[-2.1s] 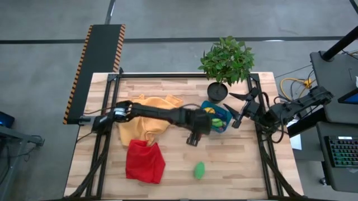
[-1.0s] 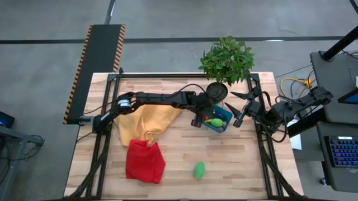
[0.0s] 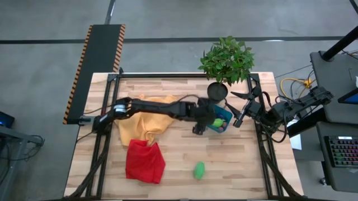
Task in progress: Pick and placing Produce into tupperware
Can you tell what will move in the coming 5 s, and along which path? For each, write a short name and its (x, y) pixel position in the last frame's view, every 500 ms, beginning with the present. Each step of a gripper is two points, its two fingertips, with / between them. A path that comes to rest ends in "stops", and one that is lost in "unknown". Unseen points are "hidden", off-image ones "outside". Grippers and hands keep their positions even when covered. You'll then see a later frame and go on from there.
green toy vegetable: (199, 170) (199, 170) (199, 170) (199, 170) (199, 170) (198, 170) (197, 169) (196, 167) (199, 159) (204, 140) (208, 115)
robot's left gripper: (210, 110)/(208, 123) (207, 127)/(210, 141) (199, 149)/(208, 159) (197, 162)/(208, 169) (195, 168)/(206, 174) (193, 168)/(204, 174) (194, 168)/(204, 173) (194, 167)/(201, 171) (197, 165)/(202, 168) (205, 142)/(209, 147) (207, 114)/(210, 119)

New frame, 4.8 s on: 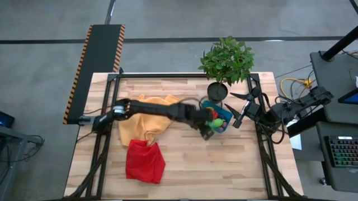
green toy vegetable: (208, 122) (209, 105) (210, 108) (211, 119) stops
robot's left gripper: (206, 123)/(209, 128) (206, 105)/(209, 109) (208, 106)/(211, 112) (210, 107)/(213, 115) (215, 103)/(216, 112) (193, 90)/(194, 94) (167, 98)/(167, 98) (161, 99)/(161, 99) (158, 98)/(158, 98) (159, 100)/(159, 100) (162, 105)/(162, 105)
robot's right gripper: (225, 103)/(230, 94) (225, 103)/(230, 94) (225, 103)/(230, 94) (224, 103)/(230, 94) (226, 102)/(231, 92) (228, 130)/(226, 119) (223, 133)/(223, 133) (216, 105)/(216, 105) (228, 110)/(228, 110) (229, 116)/(229, 116) (226, 120)/(226, 120)

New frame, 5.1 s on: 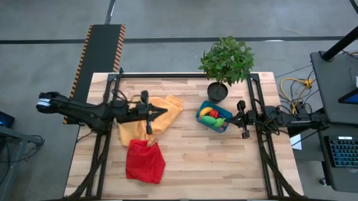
robot's left gripper: (166, 108)/(166, 108) (154, 116)/(154, 116) (138, 113)/(138, 113) (141, 118)/(141, 118) stops

